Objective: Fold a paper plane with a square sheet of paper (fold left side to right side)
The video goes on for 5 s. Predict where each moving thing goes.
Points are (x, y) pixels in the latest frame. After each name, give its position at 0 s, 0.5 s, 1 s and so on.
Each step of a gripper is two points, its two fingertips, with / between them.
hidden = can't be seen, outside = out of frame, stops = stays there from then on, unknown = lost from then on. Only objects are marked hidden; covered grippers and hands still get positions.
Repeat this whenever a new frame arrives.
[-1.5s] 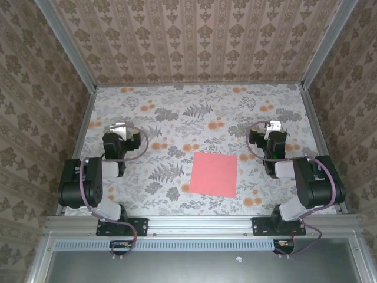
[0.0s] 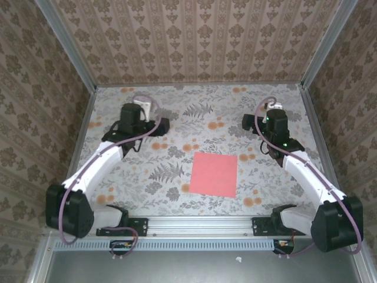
pink square paper sheet: (214, 174) (214, 174) (214, 174) (215, 174) (215, 174) (211, 172) (209, 152) (206, 133) (204, 129) (202, 129) (204, 135)
robot's left gripper: (146, 121)/(166, 122) (186, 155)/(199, 156) (196, 174)/(207, 175) (198, 178)/(206, 179) (198, 178)/(206, 178) (196, 172)/(203, 172) (169, 146)/(179, 143) (165, 120)/(173, 127) (186, 118)/(189, 132) (191, 129)/(191, 130) (192, 125)/(192, 125)
robot's right gripper: (248, 117)/(269, 121) (226, 147)/(246, 147) (220, 163)/(240, 162) (218, 165)/(238, 164) (215, 169)/(233, 167) (214, 172)/(223, 172) (212, 160)/(216, 160) (207, 133)/(209, 131) (206, 134)/(206, 130) (208, 131)/(209, 127) (217, 123)/(231, 114)

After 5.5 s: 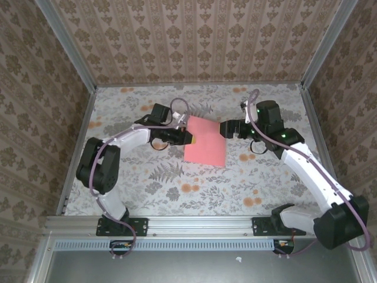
pink square paper sheet: (206, 142) (202, 151) (202, 152) (209, 151) stops
robot's left gripper: (194, 142)/(194, 142) (190, 150)/(191, 150) (189, 152)/(191, 151) (199, 148)/(206, 146) (202, 152)/(208, 150) (203, 151)/(208, 150) (195, 149)/(204, 148) (198, 154)/(207, 154) stops
robot's right gripper: (221, 127)/(239, 125) (216, 142)/(220, 144) (215, 153)/(218, 154) (215, 153)/(218, 154) (217, 144)/(222, 147) (210, 148)/(213, 150) (218, 152)/(218, 152) (219, 151)/(219, 151) (220, 145)/(227, 147) (225, 141)/(235, 144) (226, 140)/(235, 143)

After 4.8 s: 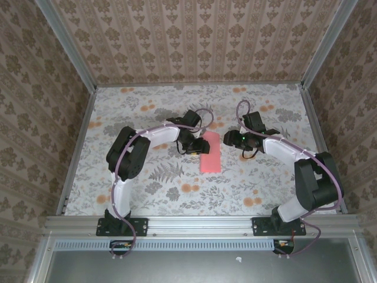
robot's left gripper: (198, 154)/(207, 154) (199, 154)/(207, 155) (198, 154)/(207, 155) (198, 155)/(207, 155) (198, 154)/(207, 155) (196, 154)/(206, 154) (206, 148)/(210, 147) (206, 155)/(209, 155) (201, 158)/(203, 157) (202, 154)/(204, 154) (204, 157)/(206, 157)
robot's right gripper: (226, 141)/(235, 144) (226, 141)/(235, 143) (226, 141)/(234, 143) (221, 152)/(223, 153) (218, 154)/(219, 154) stops

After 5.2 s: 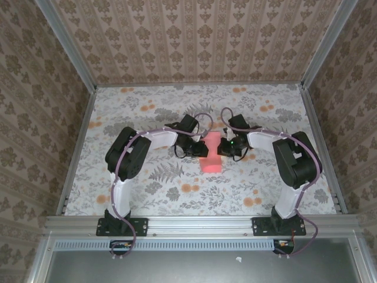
robot's left gripper: (205, 157)/(207, 157) (205, 158)/(208, 158) (206, 159)/(208, 159) (206, 168)/(208, 168) (206, 178)/(207, 179) (197, 160)/(198, 160) (207, 155)/(209, 155) (209, 158)/(210, 158) (209, 158)/(210, 158) (209, 158)/(210, 158) (206, 156)/(208, 156)
robot's right gripper: (219, 154)/(219, 154) (212, 144)/(212, 144) (212, 146)/(212, 146) (212, 147)/(213, 147) (212, 148)/(213, 148) (212, 148)/(213, 148) (212, 148)/(213, 148) (212, 147)/(213, 147) (219, 141)/(220, 142) (222, 171)/(223, 171) (223, 171)/(223, 171)

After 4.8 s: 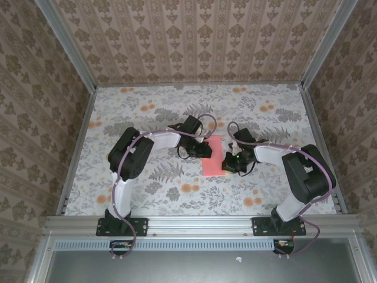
robot's left gripper: (208, 158)/(210, 158) (205, 154)/(207, 153) (208, 150)/(209, 150) (206, 151)/(207, 150) (205, 150)/(206, 150) (196, 137)/(197, 137) (202, 140)/(204, 140) (204, 140)/(205, 140) (200, 137)/(201, 137) (198, 139)/(201, 139) (202, 153)/(205, 153)
robot's right gripper: (223, 171)/(223, 171) (223, 171)/(223, 171) (223, 171)/(223, 171) (223, 171)/(223, 171) (224, 171)/(224, 171) (224, 171)/(224, 171) (224, 171)/(224, 171) (224, 171)/(224, 171) (220, 174)/(220, 174) (219, 156)/(229, 159) (219, 158)/(230, 163)

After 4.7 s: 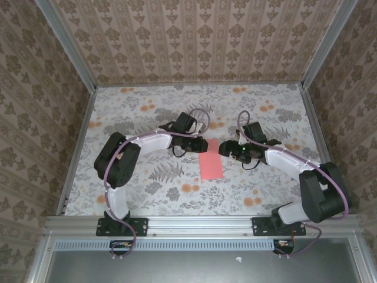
robot's left gripper: (203, 149)/(206, 149) (201, 154)/(204, 154) (202, 154)/(205, 154) (202, 154)/(205, 154) (195, 148)/(204, 149) (194, 156)/(205, 164) (211, 160)/(223, 173) (210, 161)/(221, 175) (212, 168)/(213, 169) (207, 165)/(207, 165) (203, 163)/(204, 164)
robot's right gripper: (220, 152)/(232, 157) (220, 163)/(229, 167) (217, 169)/(226, 173) (215, 169)/(223, 173) (210, 159)/(216, 164) (210, 148)/(211, 149) (210, 146)/(210, 147) (210, 146)/(210, 147) (210, 147)/(213, 149) (214, 136)/(223, 140) (221, 173)/(221, 173)

